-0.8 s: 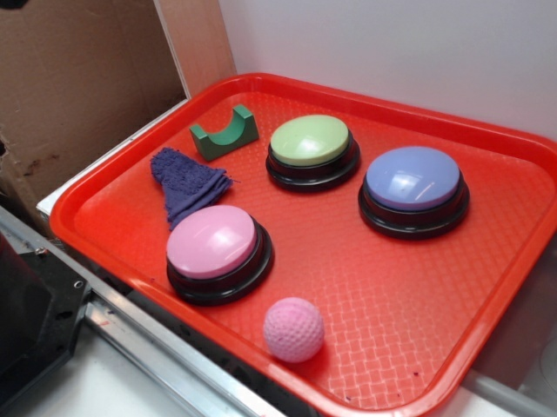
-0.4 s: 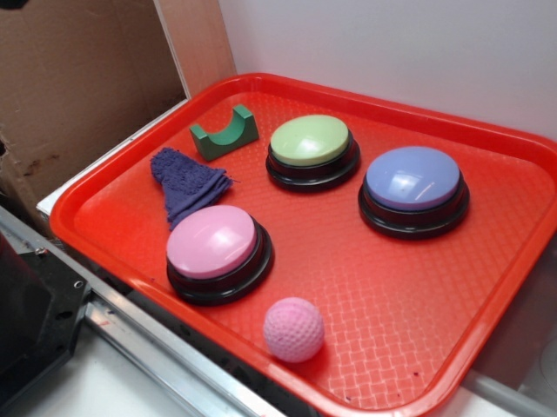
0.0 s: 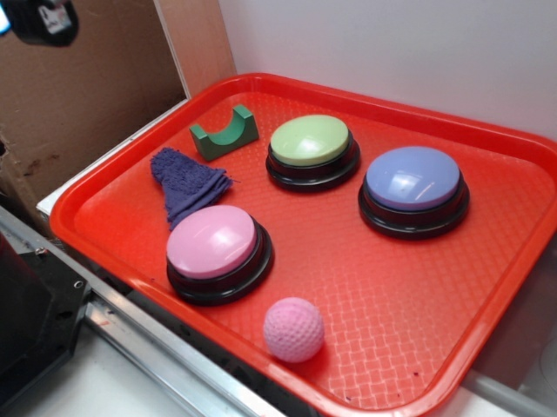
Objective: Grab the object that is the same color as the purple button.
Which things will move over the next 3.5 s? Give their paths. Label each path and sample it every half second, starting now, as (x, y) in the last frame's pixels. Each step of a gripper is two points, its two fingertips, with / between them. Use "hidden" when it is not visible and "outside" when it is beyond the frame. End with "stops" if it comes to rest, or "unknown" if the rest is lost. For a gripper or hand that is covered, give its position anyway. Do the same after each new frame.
dark purple cloth: (187, 184) (187, 184) (187, 184) (187, 184) (182, 171) (170, 140) (158, 108) (148, 83)
robot's right gripper: (8, 36)/(59, 41) (60, 89)/(126, 84) (135, 160)/(199, 148) (176, 210)/(237, 197) (181, 218)/(233, 206) (188, 215)/(215, 208) (167, 168)/(190, 168) (125, 62)/(143, 65)

